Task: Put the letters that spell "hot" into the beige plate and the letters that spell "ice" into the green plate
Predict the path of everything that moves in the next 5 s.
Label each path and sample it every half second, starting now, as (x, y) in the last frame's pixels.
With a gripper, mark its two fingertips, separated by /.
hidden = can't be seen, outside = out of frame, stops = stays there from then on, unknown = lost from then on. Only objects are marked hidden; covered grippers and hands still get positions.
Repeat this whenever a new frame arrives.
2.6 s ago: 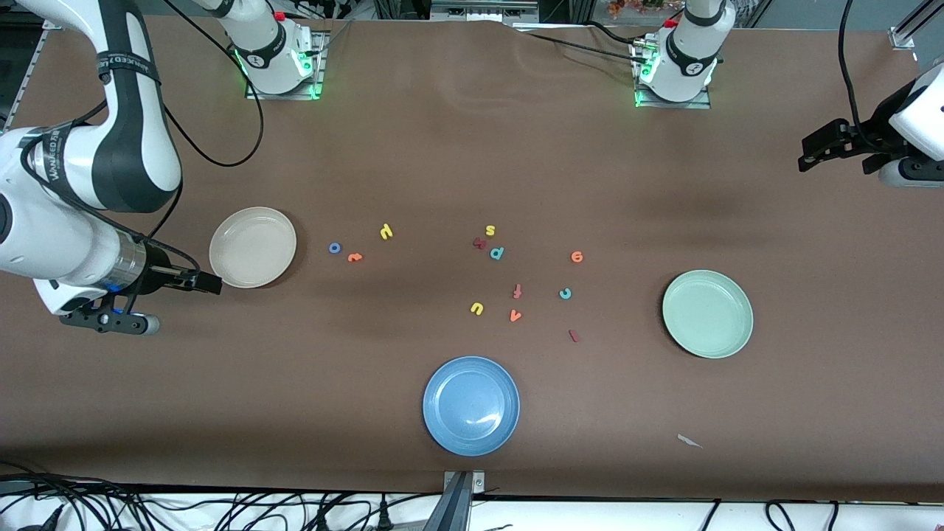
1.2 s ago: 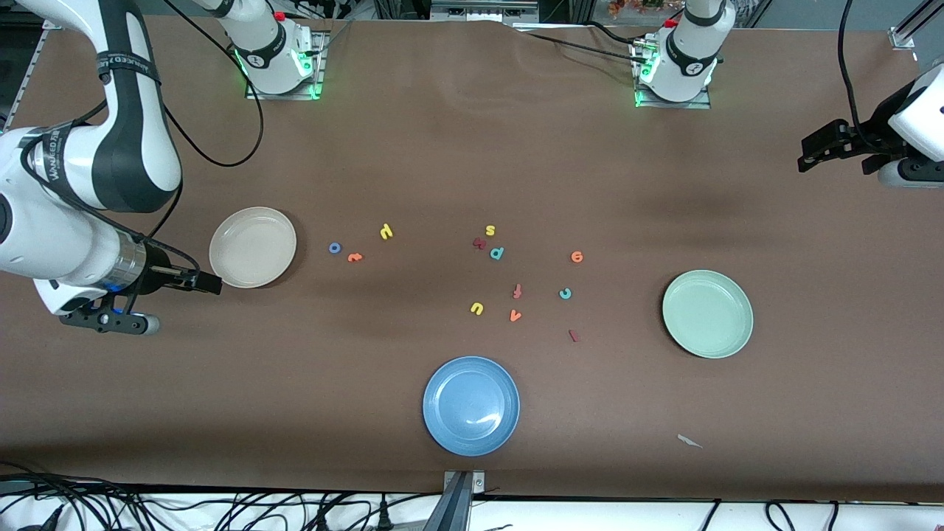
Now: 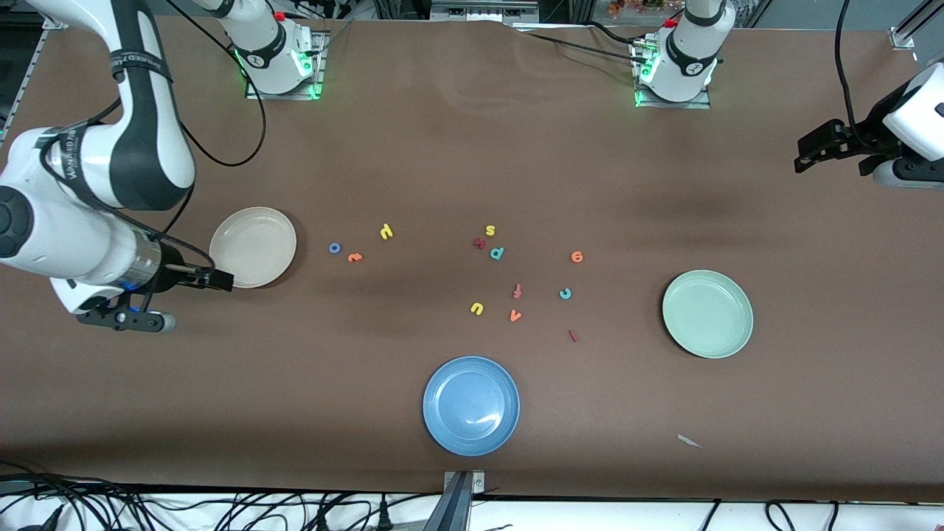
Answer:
robot's left gripper: (797, 167)/(857, 169) (800, 168)/(859, 170) (802, 168)/(861, 170) (805, 171)/(864, 172) (806, 176)/(865, 177) (774, 203)/(830, 206) (687, 246)/(736, 248) (618, 266)/(662, 268) (582, 262)/(623, 263) (565, 262)/(603, 263) (565, 260)/(597, 261)
robot's right gripper: (183, 280)/(229, 286) (229, 274)/(274, 282) (284, 268)/(326, 273) (309, 263)/(348, 266) (314, 251)/(349, 252) (320, 251)/(344, 249) (322, 252)/(345, 250) (326, 252)/(343, 251) (330, 252)/(341, 251) (329, 252)/(339, 251) (285, 256)/(297, 256)

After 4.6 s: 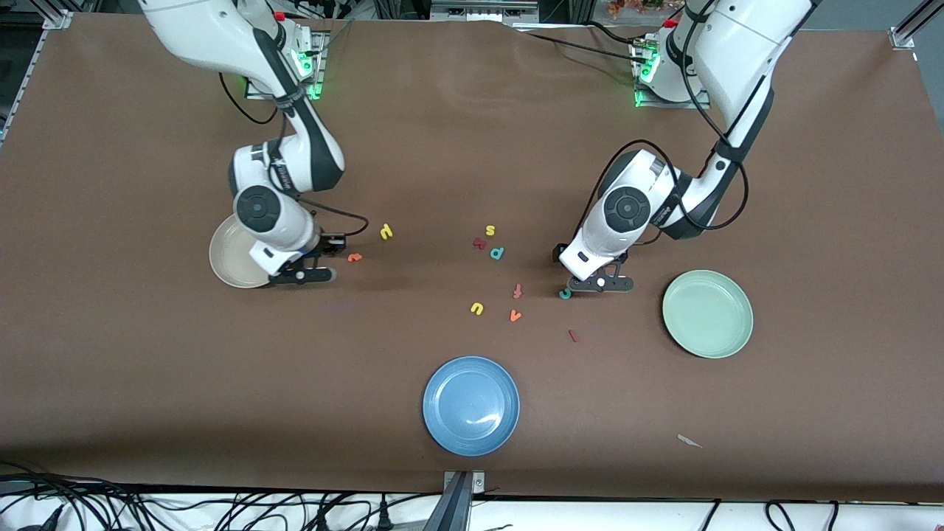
robot's left gripper: (564, 262)/(602, 263) (564, 259)/(595, 260) (565, 257)/(589, 257) (565, 257)/(584, 257) (567, 257)/(580, 257) (571, 260)/(583, 260) (599, 267)/(611, 267) (646, 275)/(658, 277) (699, 284)/(712, 288) (705, 291)/(719, 294) (695, 295)/(737, 304)
robot's right gripper: (322, 253)/(332, 253) (263, 258)/(275, 257) (226, 257)/(237, 257) (225, 260)/(249, 259) (249, 266)/(287, 263) (299, 265)/(337, 262) (331, 268)/(368, 264) (331, 266)/(366, 262) (336, 263)/(365, 259) (343, 261)/(368, 258) (351, 260)/(364, 258)

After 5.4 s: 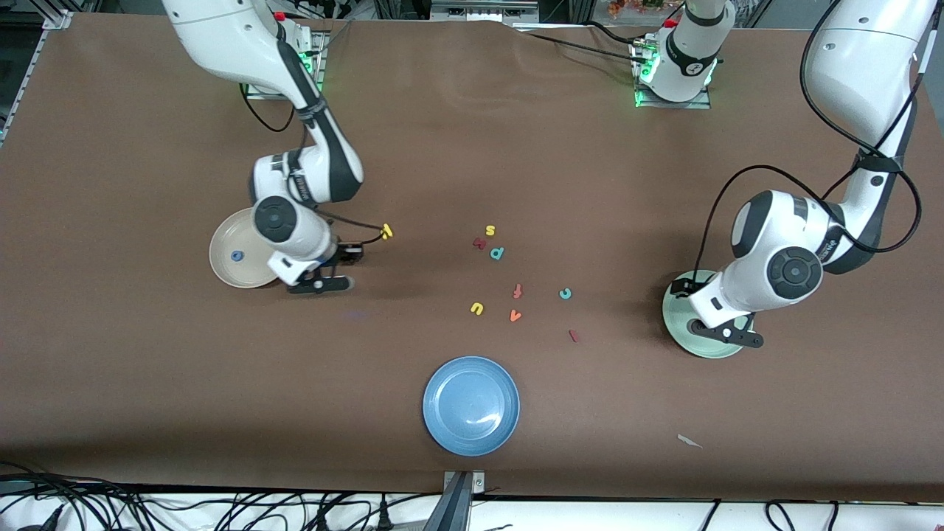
robot's left gripper: (681, 294)/(723, 304) (638, 290)/(680, 295) (591, 289)/(632, 288) (559, 299)/(597, 294) (545, 300)/(582, 295) (547, 298)/(577, 292) (553, 296)/(574, 293) (555, 296)/(573, 293) (556, 295)/(572, 292) (559, 294)/(570, 292) (567, 292)/(578, 290)
robot's right gripper: (338, 262)/(352, 261) (270, 259)/(284, 259) (254, 247)/(268, 247) (245, 252)/(281, 253) (319, 244)/(357, 251) (355, 239)/(391, 244) (372, 234)/(408, 236) (379, 237)/(403, 237) (381, 237)/(400, 237) (383, 237)/(395, 237) (374, 240)/(386, 241)

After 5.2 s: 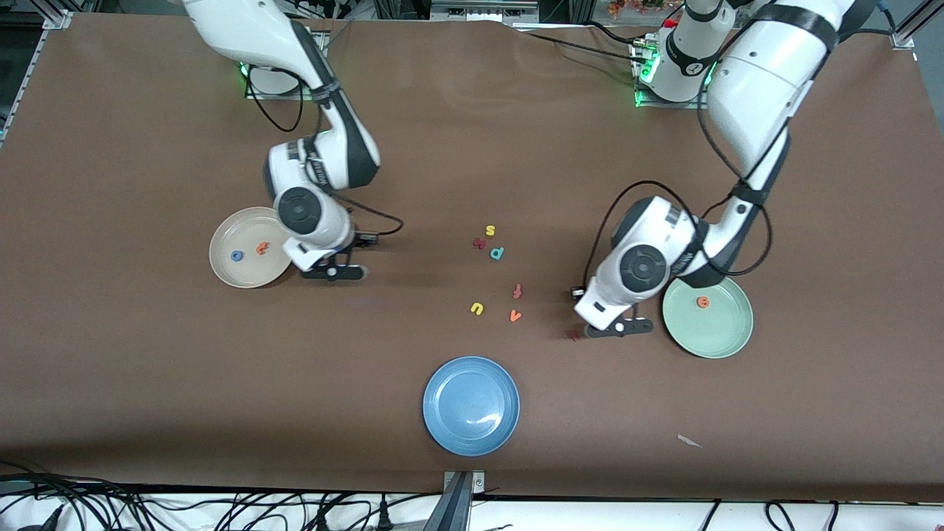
robot's left gripper: (588, 296)/(599, 295) (645, 305)/(658, 307) (700, 314)/(712, 318) (684, 310)/(723, 323) (632, 305)/(673, 310) (588, 310)/(627, 303) (567, 329)/(603, 315) (560, 338)/(588, 325) (564, 335)/(580, 327) (567, 333)/(575, 329) (568, 333)/(571, 331)
robot's right gripper: (350, 244)/(363, 244) (272, 252)/(286, 251) (262, 238)/(278, 237) (235, 257)/(274, 254) (168, 268)/(216, 269) (152, 267)/(200, 269) (155, 267)/(203, 269) (150, 267)/(198, 269) (131, 265)/(180, 266) (119, 258)/(169, 259) (124, 257)/(173, 259)

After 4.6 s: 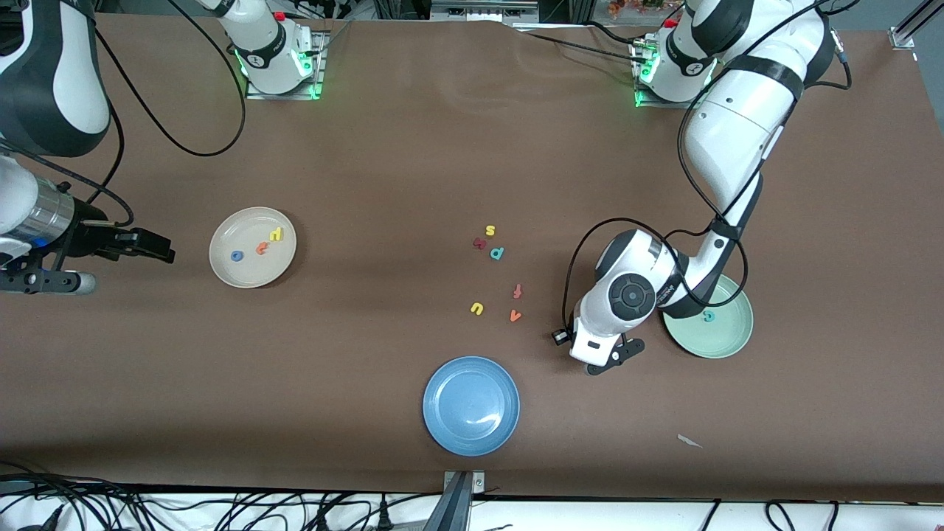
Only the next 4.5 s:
robot's left gripper: (567, 334)/(574, 330) (568, 333)/(571, 331) (596, 330)/(600, 329) (668, 323)/(673, 323) (698, 310)/(709, 312) (710, 311)/(755, 318) (742, 301)/(789, 304) (759, 283)/(808, 286) (766, 245)/(821, 248) (786, 202)/(845, 205)
robot's right gripper: (121, 257)/(170, 259) (124, 257)/(173, 259) (126, 248)/(173, 255) (108, 244)/(155, 254) (107, 243)/(154, 254) (107, 244)/(155, 254) (102, 245)/(150, 255) (109, 247)/(157, 257) (122, 249)/(170, 260) (128, 250)/(176, 259)

